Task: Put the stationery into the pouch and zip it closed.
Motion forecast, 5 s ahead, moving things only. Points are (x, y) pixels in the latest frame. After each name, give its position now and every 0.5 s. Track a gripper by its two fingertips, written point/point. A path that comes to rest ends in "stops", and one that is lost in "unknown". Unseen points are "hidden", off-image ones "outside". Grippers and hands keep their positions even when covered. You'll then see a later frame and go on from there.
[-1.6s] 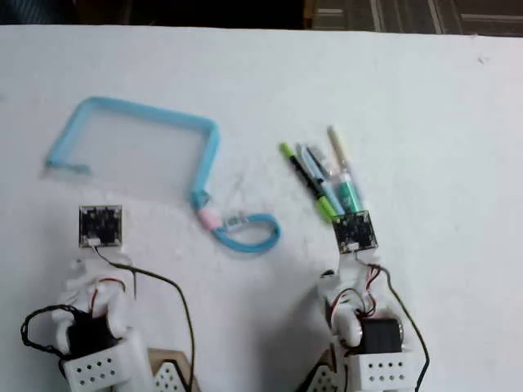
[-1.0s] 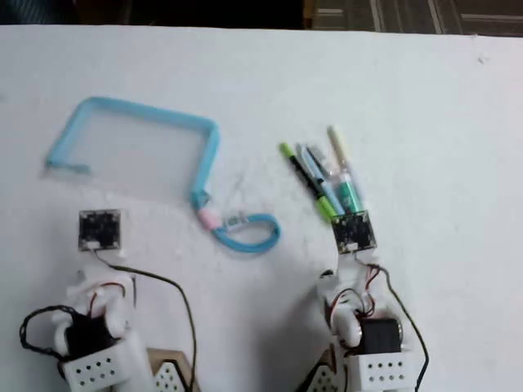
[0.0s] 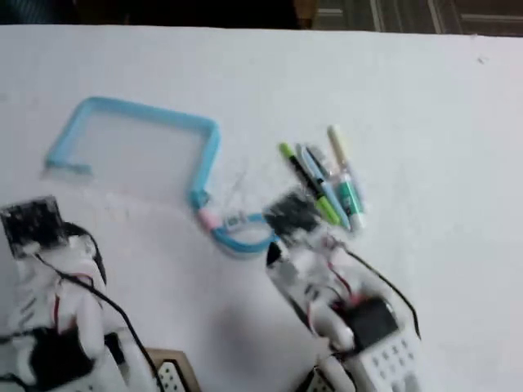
clear pouch with blue zipper: (133, 152) (133, 152) (133, 152) (133, 152) (137, 145) (141, 158) (145, 188) (146, 195) (155, 188) (166, 176) (162, 168)
left gripper: (78, 229)/(59, 234) (84, 226)/(63, 232) (90, 223)/(67, 230) (90, 219)/(66, 227) (85, 214)/(50, 222) (87, 210)/(37, 223) (94, 208)/(31, 230) (137, 204)/(83, 218) (173, 197)/(131, 202) (172, 194)/(128, 198) (158, 192)/(106, 202)
right gripper: (273, 243)/(295, 231) (256, 235)/(278, 223) (240, 228)/(261, 214) (245, 209)/(257, 202) (240, 151)/(250, 145) (205, 107)/(215, 99) (157, 91)/(167, 79) (145, 89)/(155, 76) (154, 83)/(165, 70) (165, 64)/(177, 52) (156, 41)/(171, 32)

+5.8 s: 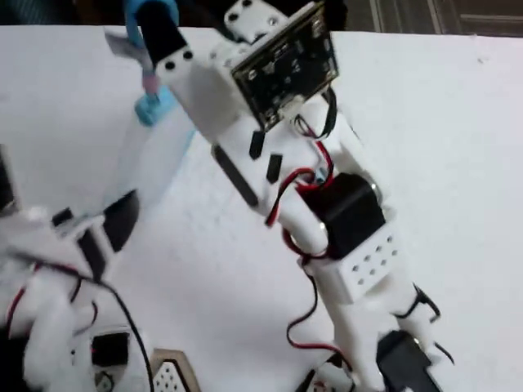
clear pouch with blue zipper: (155, 155) (168, 185) (181, 214) (195, 243) (196, 244) (198, 245) (198, 244) (191, 236) (176, 213) (182, 210) (183, 209)
left gripper: (136, 189)/(69, 208) (156, 199)/(91, 211) (177, 208)/(112, 214) (197, 217)/(134, 217) (209, 218)/(145, 215) (221, 218)/(155, 212) (229, 220)/(166, 211) (208, 227)/(171, 217) (168, 213)/(157, 210) stops
right gripper: (141, 4)/(162, 0) (131, 15)/(150, 8) (122, 25)/(137, 16) (113, 36)/(125, 24) (112, 36)/(125, 24) (112, 37)/(124, 24) (113, 36)/(125, 24) (126, 31)/(139, 20) (191, 7)/(205, 0) (243, 0)/(257, 0) (277, 2)/(294, 0)

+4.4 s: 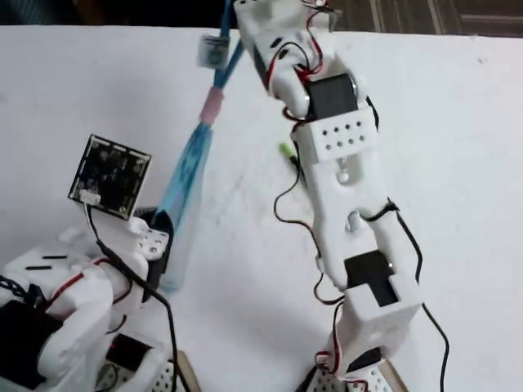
clear pouch with blue zipper: (181, 211) (183, 209) (184, 209) (184, 208) (185, 207) (185, 212) (176, 212) (157, 187) (173, 217) (170, 247) (152, 231)
left gripper: (166, 212)/(156, 209) (166, 212)/(156, 209) (166, 212)/(156, 209) (164, 211)/(155, 209) (163, 210)/(154, 208) (168, 213)/(158, 210) (155, 213)/(145, 211) (135, 195)/(126, 192) (160, 222)/(151, 218) (150, 250)/(142, 245) (117, 243)/(111, 236)
right gripper: (235, 0)/(249, 0) (274, 0)/(288, 0) (292, 11)/(318, 2) (296, 82)/(333, 31) (284, 141)/(330, 80) (254, 177)/(305, 141) (286, 168)/(330, 139) (323, 159)/(364, 134) (343, 164)/(380, 143) (346, 169)/(382, 149) (328, 172)/(362, 150)

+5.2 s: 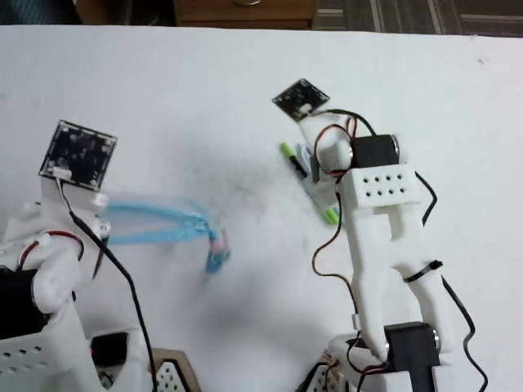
clear pouch with blue zipper: (150, 220) (178, 208) (177, 194) stops
light blue pen: (324, 186) hidden (324, 186) (323, 186) (322, 185) (325, 185) (327, 208) (317, 201) (294, 153) (188, 181) (190, 167)
left gripper: (109, 238)/(105, 229) (125, 203)/(115, 198) (133, 202)/(127, 194) stops
right gripper: (316, 173)/(349, 151) (302, 164)/(329, 149) (297, 164)/(319, 153) (298, 165)/(317, 156) (302, 162)/(314, 156) (305, 155)/(316, 149) (312, 171)/(325, 165) (313, 170)/(331, 163) (305, 143)/(333, 134) (185, 158)/(208, 147) (180, 150)/(204, 135)

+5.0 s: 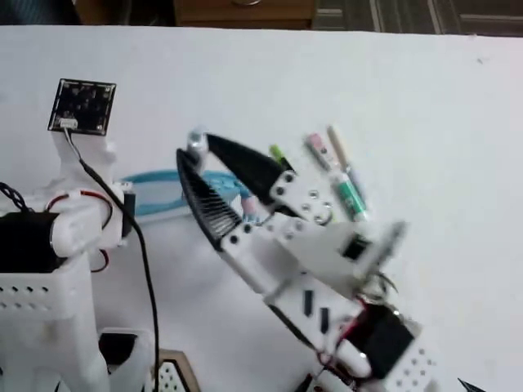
light blue pen: (190, 167) (179, 159) (186, 181) (188, 199) stops
green and black pen: (300, 185) (300, 185) (300, 185) hidden (300, 185) hidden (301, 185) (304, 186) (309, 190) (302, 200) (287, 214)
right gripper: (180, 150)/(204, 135) (159, 140)/(181, 127) (162, 157)/(202, 120) (217, 136)/(248, 111) (293, 145)/(325, 128) (270, 155)/(301, 138) (276, 167)/(298, 154) (283, 167)/(295, 158) (287, 167)/(298, 160) (285, 176)/(296, 170) (280, 191)/(290, 185)

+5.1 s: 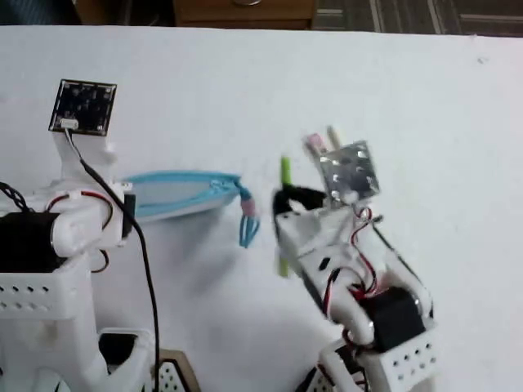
green and black pen: (284, 216) (241, 185) (198, 153) (184, 163) (176, 183) (170, 199) stops
pink-tipped marker with green label: (338, 181) (338, 181) (338, 181) hidden hidden hidden (338, 181) (332, 181) (325, 183) (321, 199) (318, 216)
right gripper: (279, 194)/(289, 189) (237, 165)/(250, 159) (195, 136)/(211, 129) (224, 129)/(246, 122) (271, 127)/(299, 119) (308, 131)/(340, 122) (309, 154)/(337, 142) (312, 158)/(331, 149) (311, 154)/(326, 148) (305, 171)/(320, 165) (298, 188)/(315, 181)

